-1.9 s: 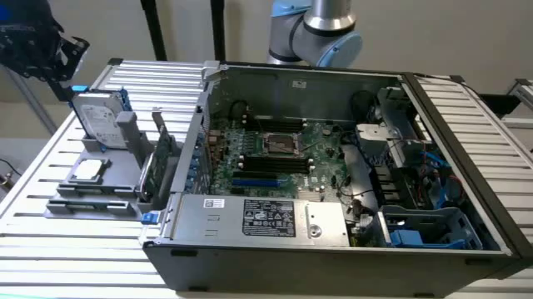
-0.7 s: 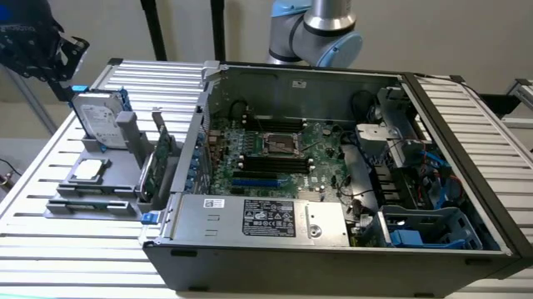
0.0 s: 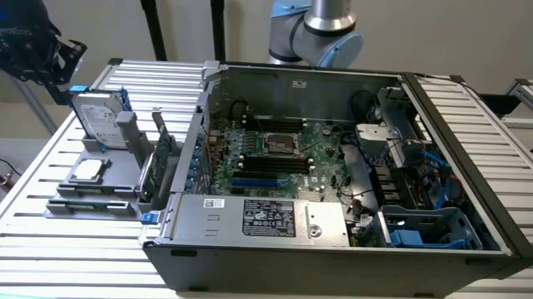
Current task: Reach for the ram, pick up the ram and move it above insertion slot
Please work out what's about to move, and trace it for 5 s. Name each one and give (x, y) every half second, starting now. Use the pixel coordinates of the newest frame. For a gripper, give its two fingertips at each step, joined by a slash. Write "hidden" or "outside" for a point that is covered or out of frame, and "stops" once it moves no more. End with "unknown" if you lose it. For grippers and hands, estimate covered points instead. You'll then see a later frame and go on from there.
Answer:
gripper: (66, 101)/(65, 101) (60, 111)/(60, 111) (57, 122)/(57, 122) (57, 131)/(57, 131) (59, 139)/(59, 139) (63, 142)/(62, 142) (64, 145)/(63, 145) stops

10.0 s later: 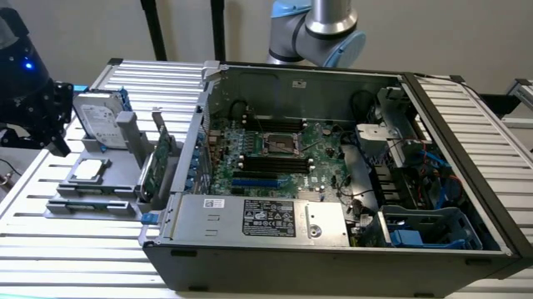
gripper: (62, 153)/(62, 154) (64, 154)/(64, 155) (66, 155)/(65, 156) (72, 155)/(67, 163) (76, 158)/(69, 168) (78, 162)/(71, 173) (78, 169)/(72, 179) (79, 175)/(73, 185) (81, 180)/(75, 190) (83, 183)/(77, 194) (85, 187)/(80, 197)

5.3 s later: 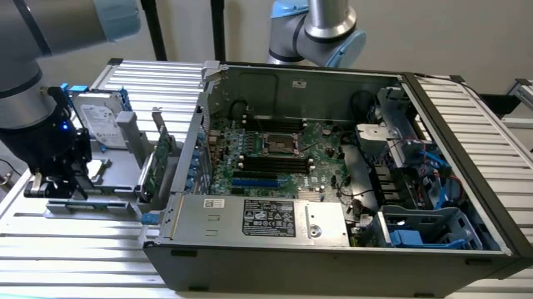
gripper: (86, 188)/(81, 199) (89, 192)/(83, 202) (91, 195)/(86, 205) (93, 197)/(88, 208) stops

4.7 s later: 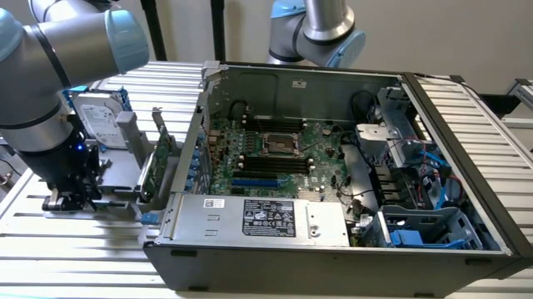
green RAM stick: (88, 206) (89, 205) (89, 204) (89, 204) (89, 204) (89, 204) (88, 203) (86, 199) (82, 194) (79, 187) (78, 179)
gripper: (95, 200)/(90, 210) (93, 204)/(92, 207) (93, 204)/(92, 206) (93, 204)/(92, 206) (93, 204)/(92, 206) (93, 204)/(92, 206) (92, 203)/(91, 205) (90, 200)/(89, 202) (86, 194)/(85, 196) (82, 187)/(81, 188) (82, 179)/(81, 180)

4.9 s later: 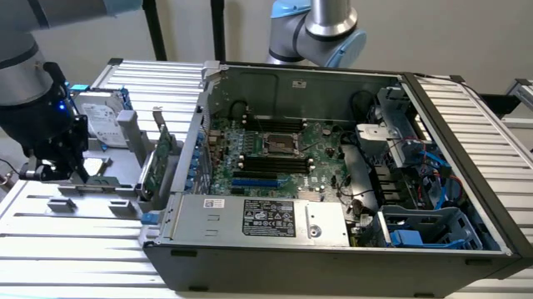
green RAM stick: (77, 181) (82, 173) (86, 163) (90, 153) (95, 142) (104, 133) (117, 127) (135, 128) (152, 128) (169, 128) (186, 128)
gripper: (82, 180)/(81, 182) (84, 172)/(83, 173) (89, 162)/(88, 164) (95, 152)/(94, 154) (102, 141)/(101, 143) (110, 129)/(109, 131) (125, 124)/(125, 126) (143, 125)/(142, 127) (160, 125)/(159, 127) (177, 125)/(177, 127) (194, 126)/(194, 127)

